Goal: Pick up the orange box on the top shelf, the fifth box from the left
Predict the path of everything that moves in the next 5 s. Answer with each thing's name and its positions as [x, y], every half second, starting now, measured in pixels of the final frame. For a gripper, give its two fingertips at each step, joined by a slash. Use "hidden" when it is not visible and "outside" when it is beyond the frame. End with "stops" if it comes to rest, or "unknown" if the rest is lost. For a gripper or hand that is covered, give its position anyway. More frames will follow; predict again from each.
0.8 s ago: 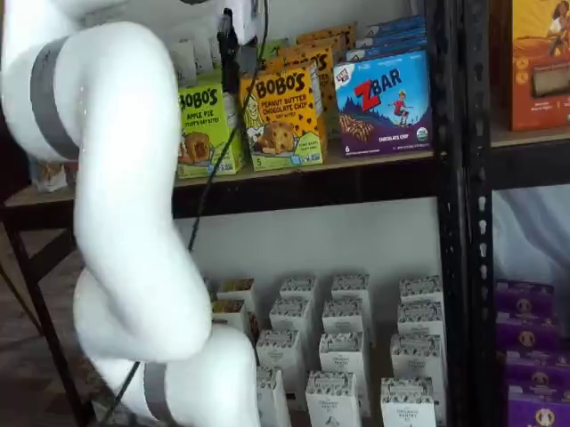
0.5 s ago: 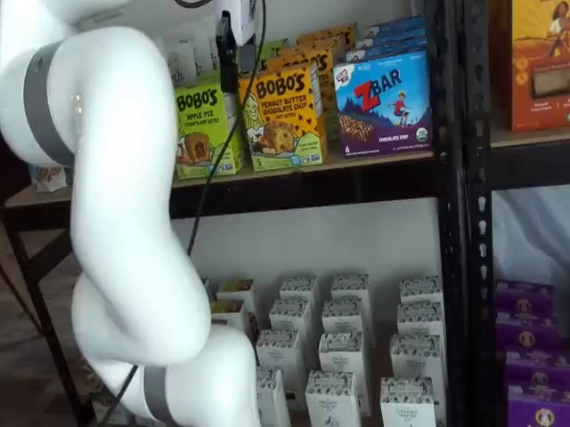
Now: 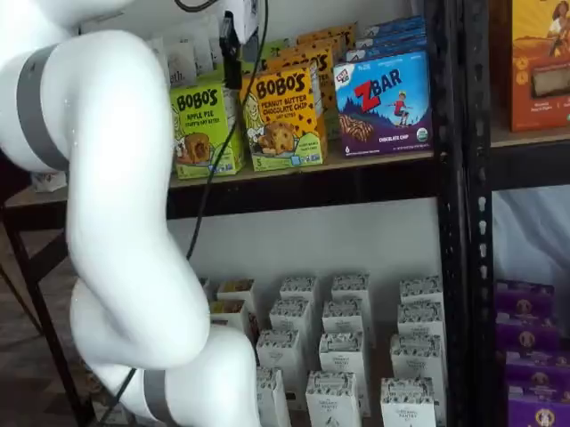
gripper: [236, 84]/[252, 59] [256, 76]/[269, 50] [262, 77]/[274, 53] [262, 88]/[274, 66] [262, 98]/[274, 76] [261, 102]/[272, 83] [262, 102]/[270, 88] [262, 101]/[270, 87] [263, 100]/[270, 87] stops

